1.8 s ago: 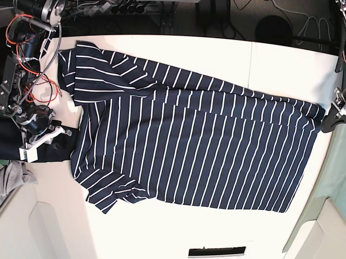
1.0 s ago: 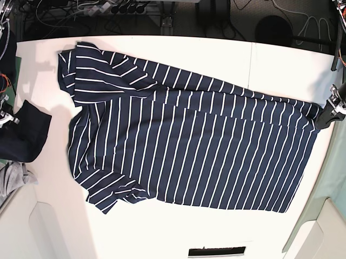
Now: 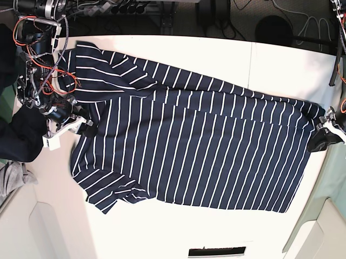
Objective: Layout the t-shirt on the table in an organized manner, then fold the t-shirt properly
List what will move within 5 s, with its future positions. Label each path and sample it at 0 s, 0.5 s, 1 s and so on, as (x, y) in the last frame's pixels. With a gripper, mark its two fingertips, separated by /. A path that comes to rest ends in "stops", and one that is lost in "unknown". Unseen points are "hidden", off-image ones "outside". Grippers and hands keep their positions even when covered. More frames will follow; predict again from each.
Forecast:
navy striped t-shirt: (183, 138) (178, 139) (178, 139) (178, 134) (176, 117) (176, 117) (176, 117) (176, 117) (176, 118) (176, 118) (178, 110)
robot's left gripper: (312, 152)/(305, 152) (312, 150)/(305, 149) (295, 142)/(295, 142) (269, 119)/(269, 119) (266, 94)/(266, 94) (284, 131)/(277, 129) (297, 157)/(287, 157) (306, 163)/(297, 165) (288, 163)/(279, 164) (288, 175)/(287, 175) (314, 176)/(313, 176)
robot's right gripper: (94, 138)/(87, 135) (71, 139)/(64, 135) (72, 151)/(65, 148) (116, 118)/(116, 118) (114, 87)/(114, 87) (85, 142)/(76, 142) (68, 170)/(51, 164) (75, 157)/(59, 151) (83, 156)/(68, 151) (77, 156)/(76, 156) (74, 143)/(73, 143)

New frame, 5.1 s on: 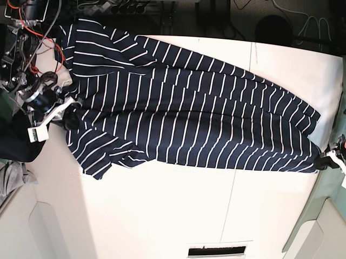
navy striped t-shirt: (178, 108) (178, 107) (178, 106) (178, 106) (180, 106) (185, 94) (182, 88) (180, 83) stops
robot's left gripper: (314, 169)/(313, 169) (312, 160)/(304, 160) (305, 171)/(296, 171) (294, 158)/(291, 158) (298, 174)/(297, 174) (320, 165)/(320, 165) (319, 144)/(318, 144) (329, 149)/(323, 148) (314, 153)/(306, 153) (318, 145)/(308, 144) (309, 133)/(300, 133)
robot's right gripper: (76, 133)/(75, 134) (78, 125)/(64, 125) (80, 151)/(66, 148) (103, 149)/(91, 145) (107, 143)/(107, 143) (98, 102)/(97, 103) (96, 74)/(95, 75) (101, 74)/(84, 79) (104, 98)/(104, 98) (119, 78)/(119, 78) (119, 78)/(119, 78)

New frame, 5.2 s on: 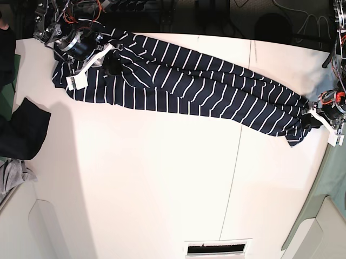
navy striped t-shirt: (177, 83) (177, 83) (171, 87) (162, 84) (153, 81) (149, 80) (149, 80) (150, 80) (152, 81) (160, 89) (173, 102)
robot's left gripper: (308, 131)/(298, 131) (305, 129)/(303, 129) (269, 140)/(267, 139) (205, 109)/(203, 108) (170, 101)/(159, 88) (200, 129)/(196, 126) (184, 101)/(183, 100) (183, 96)/(183, 96) (183, 97)/(183, 96) (176, 98)/(176, 98) (231, 132)/(230, 132)
robot's right gripper: (119, 79)/(119, 79) (119, 85)/(119, 85) (118, 93)/(118, 93) (117, 93)/(117, 93) (117, 93)/(117, 93) (106, 115)/(106, 115) (84, 116)/(84, 116) (60, 87)/(43, 84) (101, 76)/(84, 76) (78, 105)/(77, 105) (96, 141)/(94, 141)

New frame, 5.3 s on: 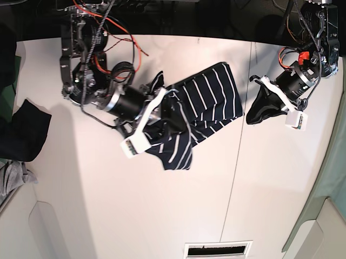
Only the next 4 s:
navy striped t-shirt: (181, 111) (190, 110) (190, 110) (192, 105) (207, 107) stops
robot's left gripper: (245, 124)/(245, 124) (294, 141)/(294, 141) (199, 100)/(199, 100) (217, 107)/(217, 107) (210, 147)/(209, 147) (245, 163)/(245, 162) (282, 81)/(281, 81) (266, 11)/(266, 11) outside
robot's right gripper: (180, 135)/(178, 136) (240, 108)/(221, 126) (172, 195)/(172, 195) (180, 145)/(180, 145) (189, 107)/(189, 107) (156, 139)/(156, 139) (146, 79)/(146, 79) (150, 6)/(150, 6) outside

